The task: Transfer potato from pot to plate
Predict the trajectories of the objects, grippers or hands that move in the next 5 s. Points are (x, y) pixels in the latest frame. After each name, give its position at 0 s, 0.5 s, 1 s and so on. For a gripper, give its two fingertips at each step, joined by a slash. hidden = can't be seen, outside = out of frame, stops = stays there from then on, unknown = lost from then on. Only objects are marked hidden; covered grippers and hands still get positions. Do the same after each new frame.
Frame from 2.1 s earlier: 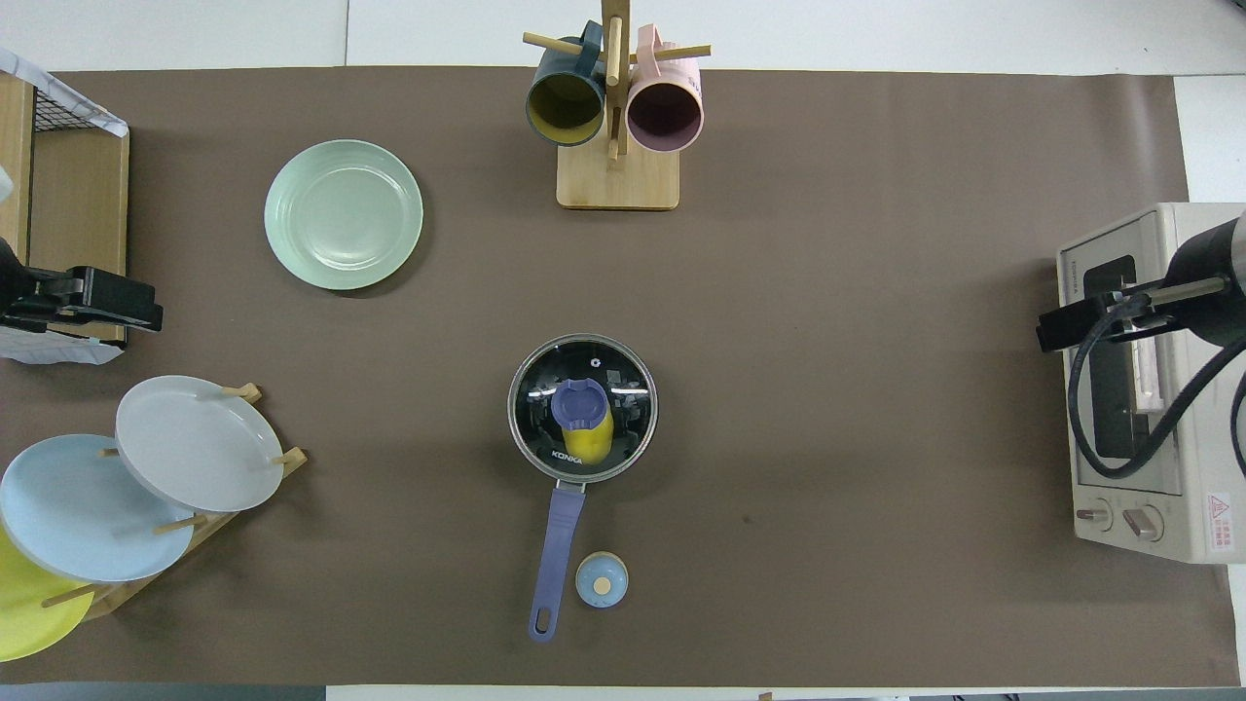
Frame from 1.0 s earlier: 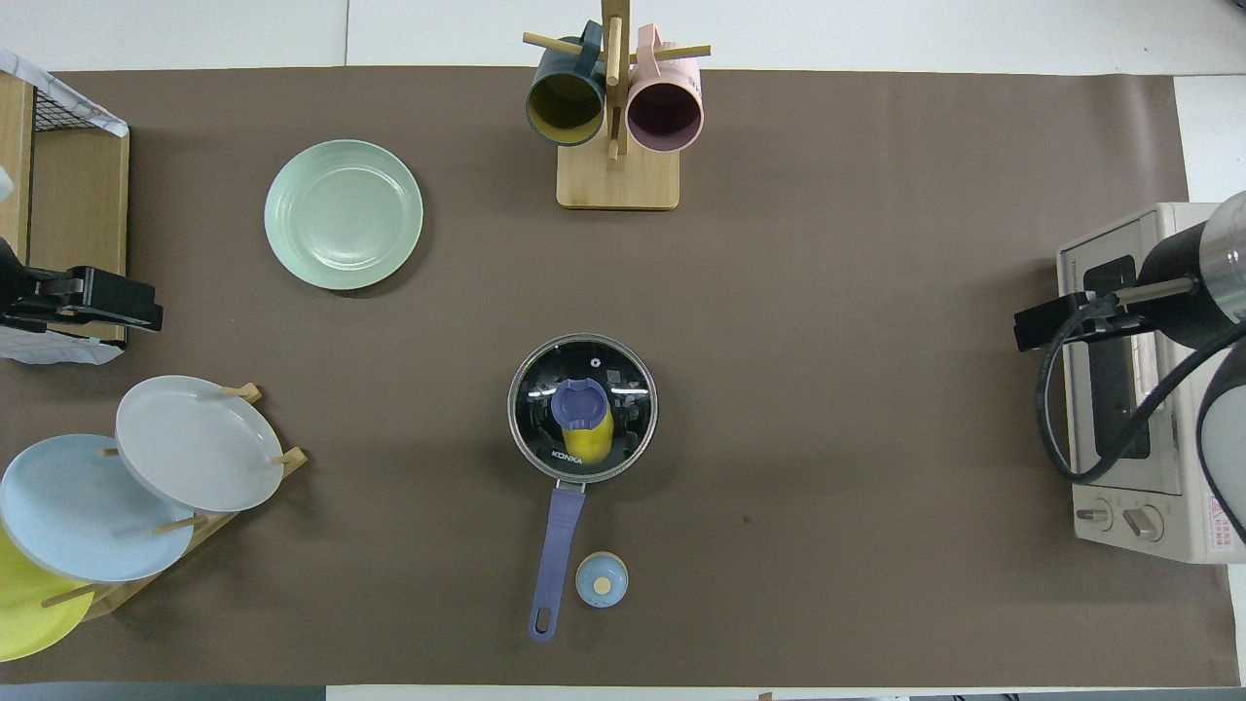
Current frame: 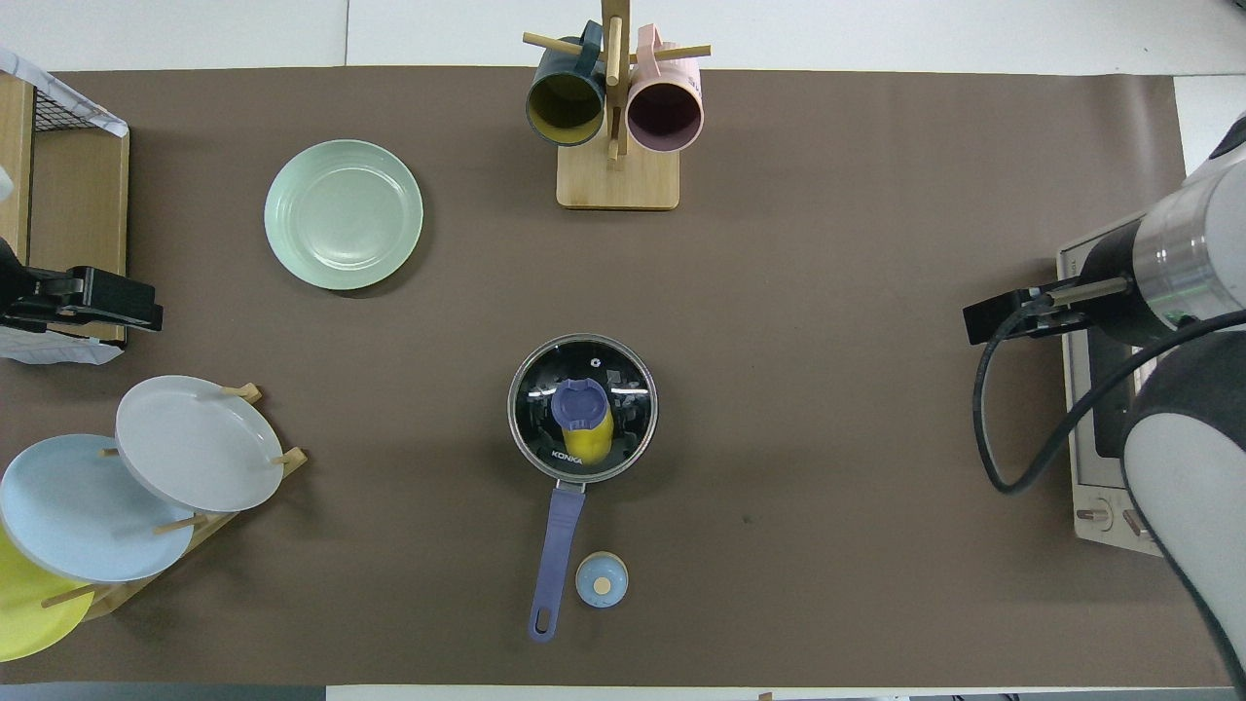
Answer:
glass lid with blue knob: (582, 407) (582, 407) hidden (582, 407) (582, 407) (584, 405) hidden (668, 349) (785, 327) (904, 319) (920, 348)
robot's left gripper: (147, 315)/(39, 318) (147, 315)/(39, 318) (147, 315)/(39, 318) (147, 315)/(39, 318) (147, 315)/(39, 318) (147, 315)/(39, 318) (147, 315)/(39, 318) (147, 315)/(39, 318) (152, 322)/(44, 324) (188, 339)/(81, 335) (377, 362)/(276, 364)
robot's right gripper: (949, 321)/(839, 332) (639, 344)/(546, 344) (602, 363)/(521, 371) (621, 379)/(543, 386) (626, 387)/(549, 395) (625, 395)/(552, 401) (613, 396)/(559, 401) (675, 340)/(616, 347) (856, 276)/(799, 291) (955, 295)/(906, 312) (956, 336)/(909, 353)

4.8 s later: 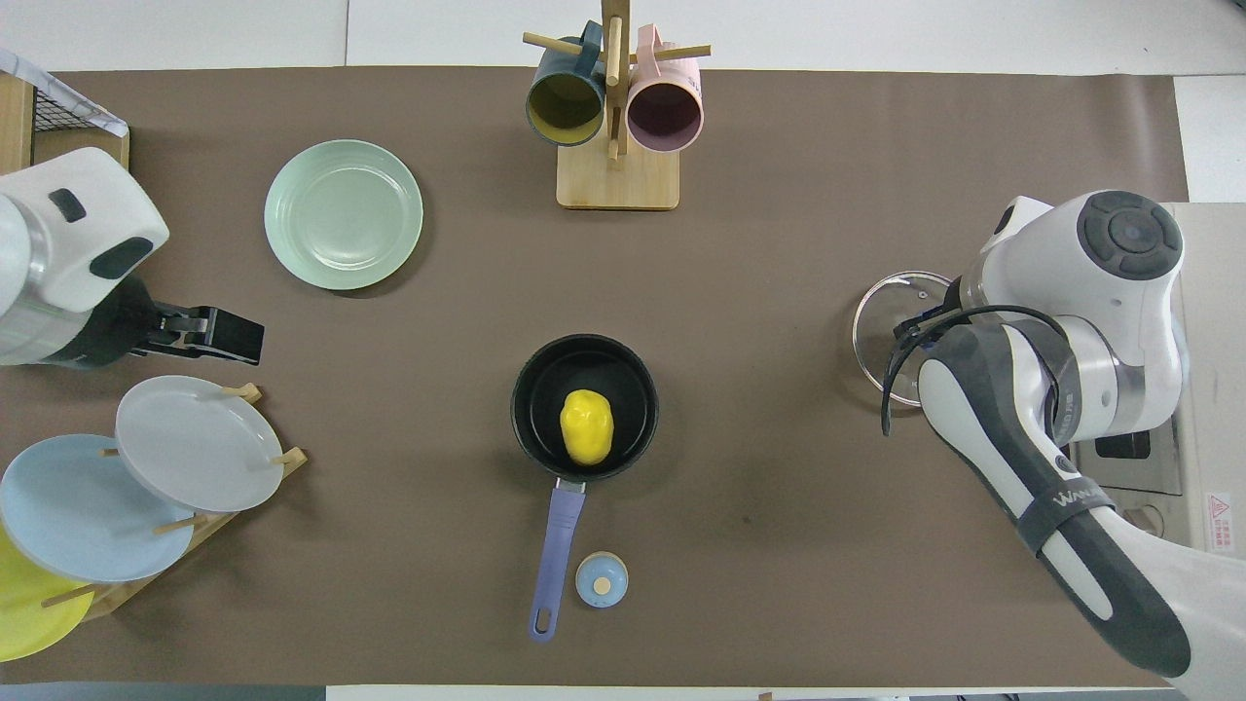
glass lid with blue knob: (921, 339) (917, 366) stops
yellow potato: (586, 425) (586, 425) hidden hidden hidden hidden hidden hidden (547, 378) (431, 301) (340, 237)
robot's left gripper: (302, 353)/(198, 350) (517, 396)/(425, 404) (601, 406)/(523, 415) (619, 413)/(545, 425) (629, 425)/(558, 438) (631, 432)/(562, 445) (623, 433)/(581, 440) (620, 433)/(582, 439) (581, 390)/(538, 400) (457, 298)/(409, 306) (344, 231)/(302, 231)
robot's right gripper: (957, 326)/(910, 343) (956, 346)/(910, 362) (973, 330)/(905, 355) (1044, 280)/(961, 307) (1152, 289)/(1045, 312) (1157, 296)/(1048, 312) (1159, 293)/(1050, 309) (1173, 294)/(1064, 307) stops

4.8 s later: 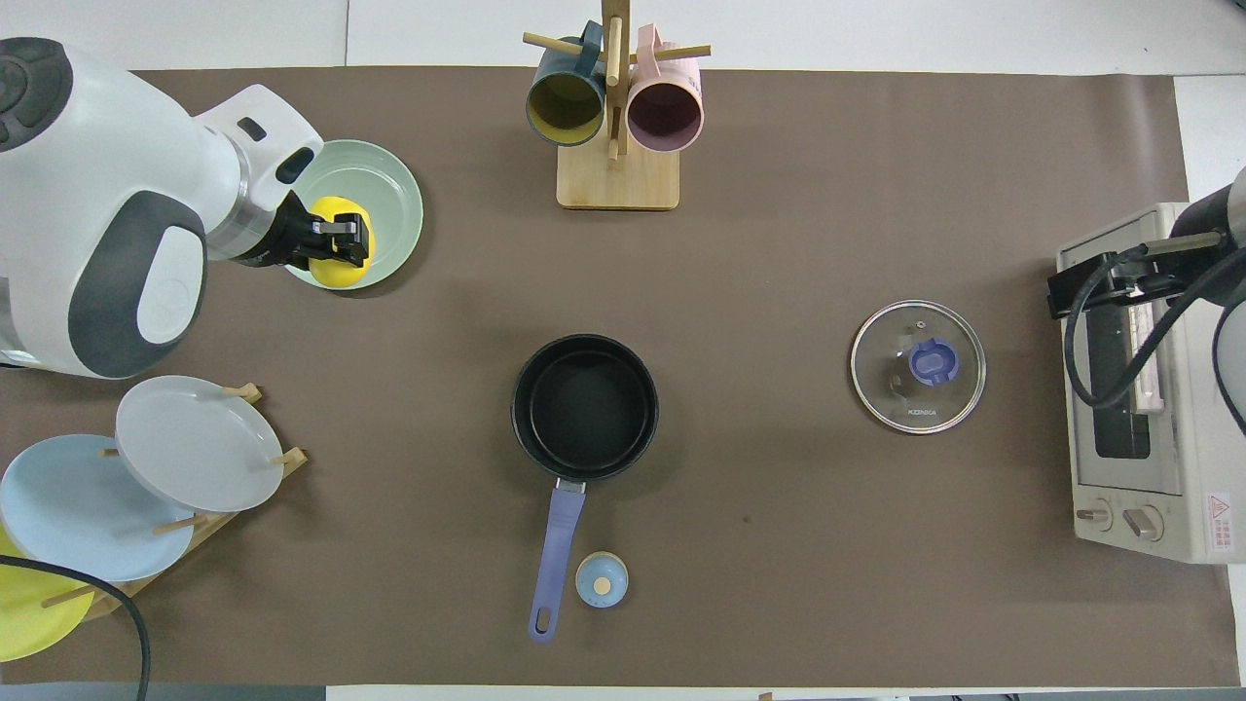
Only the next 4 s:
robot's left gripper: (354, 253)/(309, 257) (346, 230)/(307, 227) (358, 239)/(320, 236) (362, 241)/(300, 236) (279, 222)/(196, 221) (159, 269)/(52, 272) (160, 334)/(51, 342) (161, 318)/(53, 329) (176, 331)/(69, 340)

